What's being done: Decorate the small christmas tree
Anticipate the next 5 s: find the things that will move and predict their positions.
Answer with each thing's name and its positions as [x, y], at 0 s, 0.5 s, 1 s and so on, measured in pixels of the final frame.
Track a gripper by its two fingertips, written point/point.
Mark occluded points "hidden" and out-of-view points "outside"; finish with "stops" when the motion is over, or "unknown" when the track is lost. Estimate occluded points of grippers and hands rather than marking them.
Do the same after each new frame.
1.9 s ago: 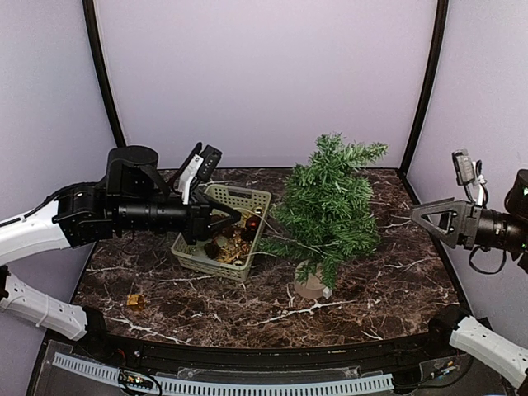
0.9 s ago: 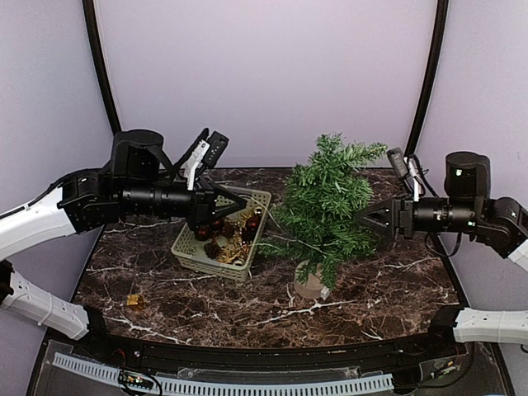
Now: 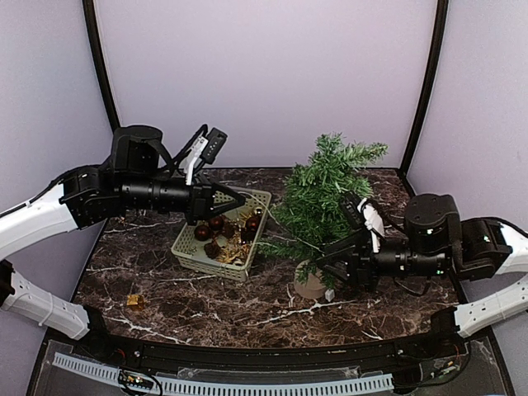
thin wire string lights: [269, 221] [269, 221] [267, 231] [270, 217] [269, 202] [264, 189] [260, 185] [262, 181] [266, 170] [278, 145] [295, 133]
left gripper: [245, 199]/[245, 202] [246, 199]/[245, 203] [247, 199]/[246, 204] [237, 173]/[241, 193] [242, 167]/[246, 196] [252, 165]/[256, 191] [266, 160]/[269, 173] [271, 171]/[274, 177] [271, 185]/[271, 188] [227, 136]/[232, 142] [210, 117]/[230, 132]
right gripper: [320, 251]/[317, 262] [314, 252]/[314, 257] [317, 244]/[317, 248] [303, 196]/[304, 201] [280, 156]/[281, 162] [266, 136]/[267, 142] [260, 134]/[260, 140] [267, 122]/[267, 128] [279, 104]/[279, 111] [296, 89]/[296, 95] [311, 71]/[311, 77]

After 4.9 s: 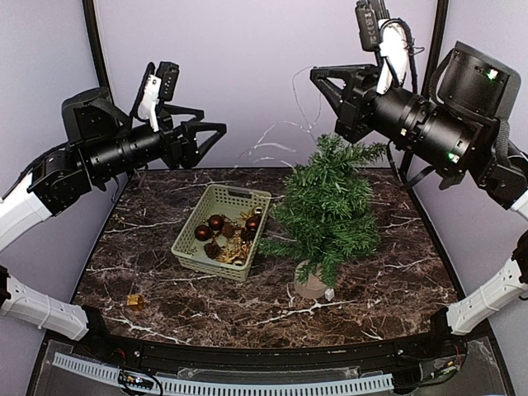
thin wire string lights: [295, 132] [294, 139] [294, 146] [295, 162] [297, 172] [290, 170] [285, 167] [281, 164] [274, 158] [292, 144] [314, 138]
left gripper: [204, 114]/[226, 128] [254, 143]/[262, 162] [255, 170]/[260, 180] [240, 183]/[241, 188] [205, 152]/[215, 161] [238, 105]/[249, 120] [275, 119]/[276, 136] [296, 131]/[293, 148] [286, 130]/[285, 139] [257, 114]/[257, 118] [235, 100]/[243, 106]
right gripper: [311, 70]/[311, 76] [312, 77]/[311, 82] [313, 77]/[312, 82] [321, 72]/[320, 78] [325, 67]/[324, 73] [303, 63]/[302, 69] [299, 54]/[298, 60] [302, 48]/[300, 55] [316, 51]/[314, 57] [338, 50]/[336, 56] [341, 44]/[339, 50]

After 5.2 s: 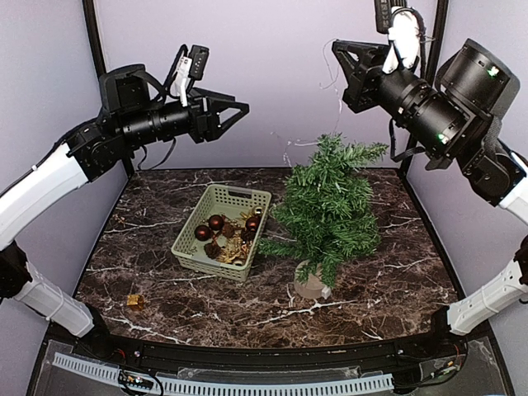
thin wire string lights: [315, 140] [292, 137] [289, 139] [289, 136] [275, 126] [271, 121] [273, 128] [291, 145] [311, 152] stops
left gripper: [235, 100]/[249, 108] [236, 131]/[246, 146] [239, 146]/[248, 156] [255, 156]/[256, 161] [222, 140]/[223, 143] [213, 139]/[214, 143] [224, 132]/[224, 135] [243, 150]/[243, 154] [221, 147]/[228, 148] [271, 172]/[285, 185] [291, 179]/[300, 192]
right gripper: [334, 42]/[332, 47] [310, 35]/[309, 39] [302, 31]/[301, 36] [303, 28]/[302, 33] [334, 31]/[334, 35] [369, 47]/[368, 51] [355, 87]/[354, 91] [356, 98]/[355, 102] [361, 104]/[360, 108] [360, 109]/[359, 112] [359, 114]/[358, 117]

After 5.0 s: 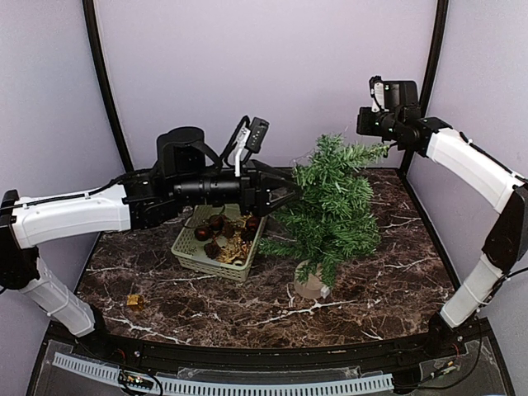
thin wire string lights: [312, 156] [312, 156] [312, 156] [310, 157] [307, 159] [319, 162] [336, 165] [343, 167] [348, 168] [353, 168] [352, 171]
left gripper: [293, 179]/[301, 192] [285, 182]/[294, 194] [304, 194]/[310, 205] [304, 190]/[305, 194] [294, 185]/[294, 188] [285, 185]/[285, 188] [280, 182]/[280, 186] [301, 168]/[306, 180] [339, 149]/[353, 175] [377, 130]/[400, 171] [401, 131]/[422, 175]
right gripper: [359, 115]/[358, 118] [361, 113]/[360, 117] [362, 114]/[361, 117] [363, 115]/[362, 118] [364, 116]/[363, 119] [400, 114]/[399, 117] [441, 115]/[440, 119] [455, 121]/[454, 126] [456, 129]/[455, 134] [457, 137]/[456, 143] [444, 147]/[444, 153]

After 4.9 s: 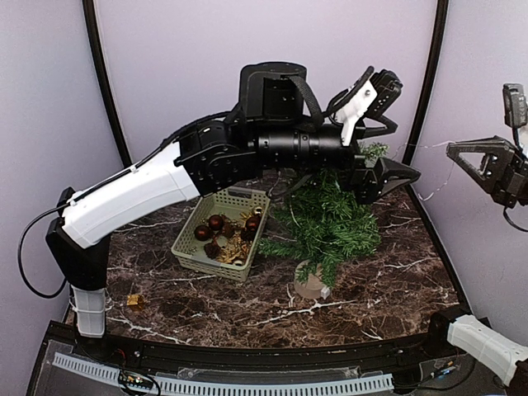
thin wire string lights: [353, 171] [348, 173] [346, 175] [345, 180] [330, 178] [319, 189] [305, 186] [294, 182] [291, 163] [294, 164] [298, 162]
left gripper: [397, 127]/[420, 174] [419, 146]/[432, 181] [429, 168]/[429, 173] [427, 185]/[427, 189] [380, 172]/[378, 179] [347, 216]/[345, 221] [280, 209]/[279, 215] [260, 185]/[260, 191] [260, 139]/[260, 144] [260, 149]/[260, 153] [270, 140]/[270, 145]
right gripper: [447, 146]/[447, 152] [432, 153]/[431, 159] [427, 161]/[427, 166] [434, 148]/[441, 166] [423, 134]/[422, 139] [406, 147]/[405, 150] [395, 151]/[395, 155] [390, 147]/[390, 151] [385, 134]/[385, 137] [379, 134]/[379, 138] [353, 129]/[353, 133]

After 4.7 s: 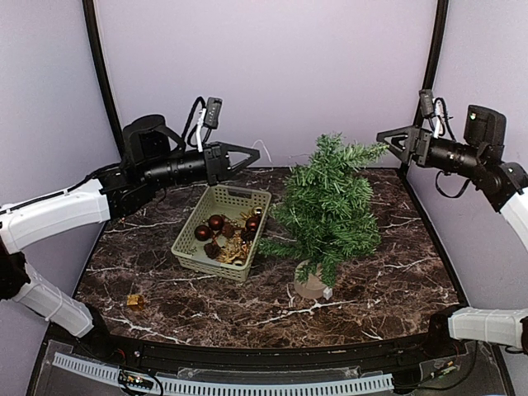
thin wire string lights: [295, 165] [299, 160] [302, 157] [304, 157] [305, 156] [311, 155] [315, 156] [313, 150] [311, 145] [311, 141] [311, 140]
left gripper: [260, 152]/[260, 156] [275, 135]/[275, 139] [289, 120]/[289, 124] [294, 120]/[294, 124] [297, 122]/[297, 126] [303, 129]/[303, 133] [307, 136]/[307, 140] [304, 124]/[304, 128] [300, 113]/[300, 117] [299, 107]/[299, 111] [299, 106]/[299, 111]
right gripper: [377, 134]/[377, 139] [340, 127]/[340, 130] [309, 121]/[308, 125] [303, 123]/[300, 130] [306, 119]/[306, 123] [334, 109]/[334, 114] [350, 116]/[350, 120] [338, 115]/[338, 119] [326, 114]/[326, 118] [324, 108]/[322, 114] [321, 110]/[319, 117]

